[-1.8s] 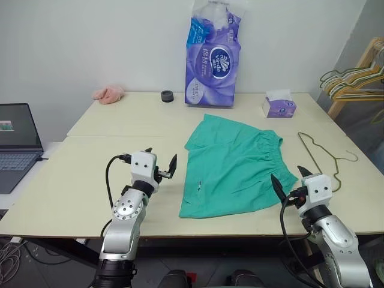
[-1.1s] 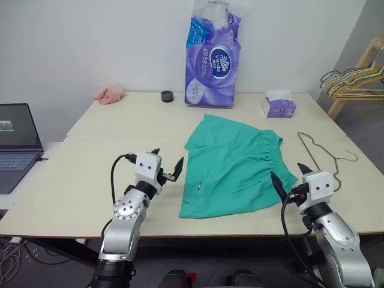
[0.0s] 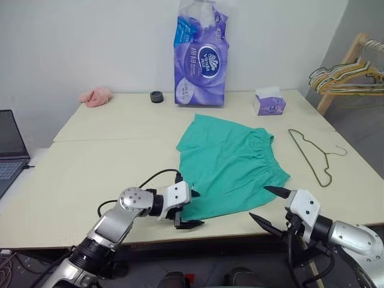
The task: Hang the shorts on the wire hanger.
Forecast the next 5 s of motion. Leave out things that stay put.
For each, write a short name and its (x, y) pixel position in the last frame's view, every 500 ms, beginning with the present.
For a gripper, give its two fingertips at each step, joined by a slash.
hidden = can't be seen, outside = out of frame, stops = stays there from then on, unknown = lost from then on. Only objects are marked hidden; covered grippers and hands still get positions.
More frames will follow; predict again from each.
green shorts: (226, 167) (225, 165) (224, 163) (220, 162) (218, 172) (218, 194) (218, 198) (218, 202) (215, 203) stops
olive wire hanger: (317, 155) (315, 154) (314, 154) (311, 152) (310, 152) (310, 152) (312, 152) (313, 153) (308, 151) (304, 149) (292, 154)
left gripper: (200, 195)/(205, 223) (198, 198)/(200, 213) (197, 201)/(197, 205) (192, 202)/(193, 206) (182, 216)/(185, 221) (170, 244)/(174, 254) (184, 236)/(186, 254) (203, 204)/(205, 226) (214, 161)/(221, 179) (219, 163)/(226, 181) (221, 163)/(228, 182)
right gripper: (249, 212)/(263, 187) (269, 201)/(273, 176) (283, 190)/(277, 166) (264, 175)/(261, 166) (261, 186)/(259, 183) (267, 213)/(266, 210) (276, 212)/(272, 194) (279, 182)/(283, 156) (321, 165)/(334, 151) (316, 170)/(321, 166) (313, 172)/(317, 169)

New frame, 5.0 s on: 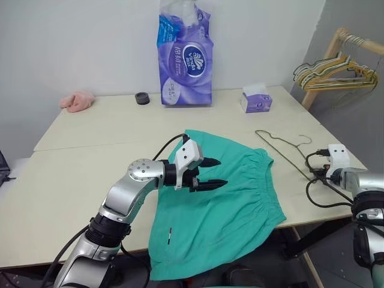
olive wire hanger: (292, 154) (286, 136) (247, 142) (211, 147) (207, 146) (209, 146) (211, 160) (216, 173) (221, 178) (224, 181) (243, 176)
left gripper: (221, 163)/(228, 182) (194, 130)/(208, 146) (183, 143)/(193, 160) (176, 156)/(181, 175) (182, 169)/(185, 179) (186, 174)/(187, 178) (183, 179)/(184, 183) (187, 184)/(188, 189) (191, 185)/(191, 190) (198, 182)/(196, 194) (186, 138)/(191, 152)
right gripper: (313, 172)/(317, 169) (314, 154)/(316, 150) (283, 148)/(284, 144) (253, 141)/(253, 138) (248, 140)/(249, 137) (251, 138)/(251, 134) (260, 165)/(265, 144) (252, 190)/(255, 167) (250, 195)/(251, 188) (251, 197)/(252, 194) (271, 201)/(272, 198)

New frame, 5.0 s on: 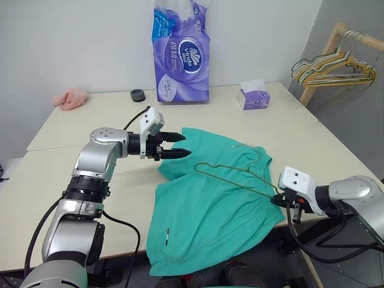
green shorts: (212, 203) (212, 203) (212, 203) (213, 202) (213, 201) (212, 200) (213, 198) (214, 195) (212, 197) (209, 201) (208, 204)
olive wire hanger: (243, 176) (291, 187) (309, 192) (311, 193) (309, 193) (300, 192) (285, 180) (264, 158) (239, 156) (228, 163) (225, 166)
left gripper: (186, 138)/(191, 152) (189, 165)/(191, 181) (191, 176)/(192, 192) (199, 163)/(202, 180) (204, 153)/(208, 170) (202, 151)/(208, 167) (200, 148)/(206, 164) (192, 136)/(201, 153) (191, 134)/(195, 157) (193, 149)/(193, 169) (193, 168)/(194, 175)
right gripper: (271, 201)/(272, 198) (304, 225)/(305, 222) (315, 236)/(316, 233) (312, 234)/(313, 231) (306, 233)/(308, 230) (299, 235)/(300, 232) (284, 218)/(285, 216) (267, 190)/(269, 188) (256, 183)/(258, 180) (252, 186)/(253, 183) (251, 186)/(252, 183)

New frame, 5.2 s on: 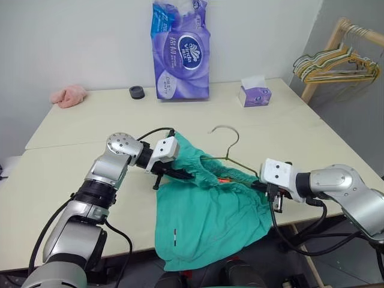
green shorts: (208, 205) (208, 205) (208, 206) (206, 205) (206, 206) (213, 206) (220, 205) (224, 205) (230, 200) (233, 199) (234, 199)
olive wire hanger: (224, 167) (226, 167) (226, 172) (222, 169) (223, 167) (223, 169) (224, 172) (227, 176) (234, 176) (239, 176) (239, 177)
left gripper: (193, 176)/(194, 178) (196, 179)/(196, 181) (194, 184)/(194, 187) (191, 181)/(192, 184) (191, 179)/(192, 182) (192, 181)/(192, 183) (191, 182)/(191, 185) (193, 186)/(193, 188) (200, 185)/(200, 187) (205, 187)/(205, 189) (204, 180)/(207, 188)
right gripper: (251, 187)/(252, 184) (259, 193)/(258, 177) (310, 194)/(316, 169) (262, 208)/(277, 196) (254, 203)/(256, 200) (264, 199)/(265, 197) (271, 196)/(272, 193) (272, 187)/(274, 184) (257, 184)/(259, 181) (276, 203)/(283, 179) (272, 201)/(278, 184)

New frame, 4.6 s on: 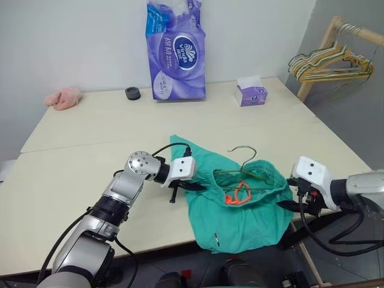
green shorts: (233, 199) (234, 199) (234, 199) (236, 200) (240, 202) (245, 202) (246, 203) (245, 203) (244, 204) (247, 206) (248, 208)
olive wire hanger: (239, 177) (239, 177) (239, 176) (242, 175) (246, 175) (250, 175) (251, 177) (251, 177) (252, 178) (257, 180) (258, 182)
left gripper: (206, 187)/(206, 190) (203, 178)/(208, 188) (201, 168)/(210, 185) (201, 161)/(208, 183) (197, 165)/(199, 177) (203, 174)/(204, 177) (202, 177)/(203, 180) (196, 174)/(198, 182) (195, 175)/(195, 179) (192, 174)/(192, 177) (192, 171)/(193, 176)
right gripper: (276, 203)/(284, 180) (271, 201)/(277, 185) (266, 198)/(269, 190) (265, 196)/(267, 193) (270, 197)/(271, 194) (275, 195)/(276, 192) (277, 199)/(278, 196) (276, 201)/(277, 198) (276, 203)/(277, 200) (280, 206)/(281, 203) (282, 208)/(283, 205)

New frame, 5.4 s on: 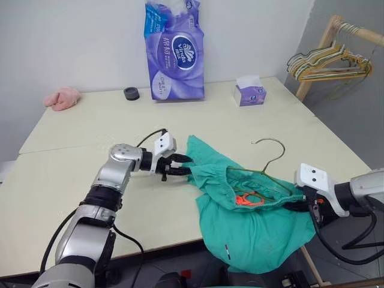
green shorts: (248, 208) (252, 201) (296, 176) (351, 155) (369, 153) (378, 158) (381, 162) (380, 161) (379, 161) (368, 152) (377, 166)
olive wire hanger: (258, 181) (288, 169) (318, 155) hidden hidden hidden hidden hidden hidden hidden hidden
left gripper: (193, 160)/(195, 172) (217, 152)/(220, 163) (270, 148)/(274, 161) (325, 136)/(330, 154) (346, 126)/(352, 145) (361, 110)/(367, 129) (368, 88)/(375, 107) (373, 81)/(378, 101) (377, 75)/(382, 95) (357, 77)/(364, 96) (178, 129)/(197, 132)
right gripper: (282, 207)/(283, 204) (286, 208)/(287, 205) (326, 182)/(328, 179) (367, 160)/(368, 157) outside outside outside outside outside outside (263, 130)/(292, 120)

